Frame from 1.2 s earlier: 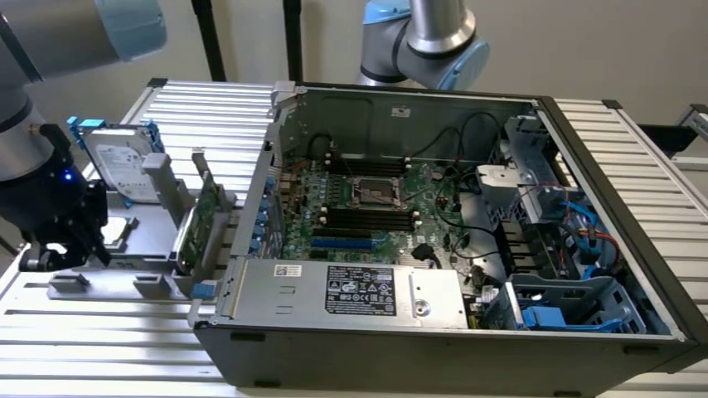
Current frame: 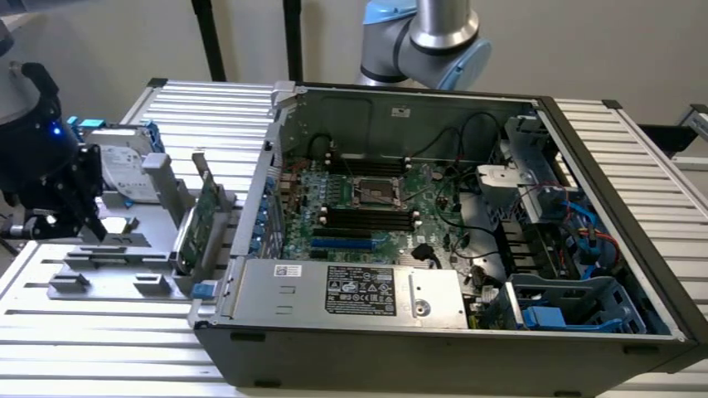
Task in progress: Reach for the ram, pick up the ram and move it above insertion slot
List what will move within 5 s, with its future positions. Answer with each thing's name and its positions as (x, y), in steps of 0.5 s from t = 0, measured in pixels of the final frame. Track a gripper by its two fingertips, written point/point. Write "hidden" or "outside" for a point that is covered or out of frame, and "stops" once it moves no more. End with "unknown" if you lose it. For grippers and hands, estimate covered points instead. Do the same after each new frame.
green RAM stick: (87, 238) (92, 226) (98, 214) (108, 199) (124, 186) (141, 177) (164, 176) (186, 175) (209, 174) (232, 172) (252, 169)
black robot gripper: (100, 240)/(104, 233) (106, 227)/(111, 220) (114, 214)/(118, 207) (124, 200)/(128, 193) (137, 188)/(142, 181) (152, 179)/(158, 171) (174, 178)/(180, 170) (196, 176)/(202, 168) (219, 175)/(225, 167) (241, 174)/(247, 166) (262, 171)/(267, 163)

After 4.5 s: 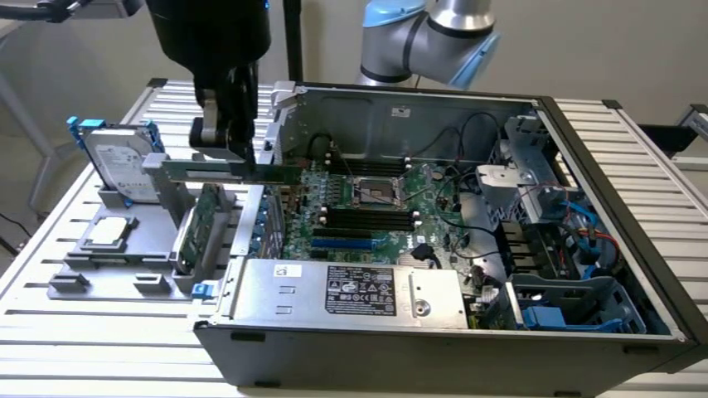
green RAM stick: (232, 172) (252, 169) (272, 166) (289, 161) (306, 156) (321, 150) (335, 144) (349, 137) (358, 133) stops
black robot gripper: (241, 174)/(247, 166) (262, 171)/(267, 163) (283, 168)/(287, 160) (300, 163)/(303, 155) (317, 157)/(320, 149) (332, 151)/(334, 143) (346, 145)/(347, 138) (361, 139)/(361, 132) (370, 135)/(370, 128) stops

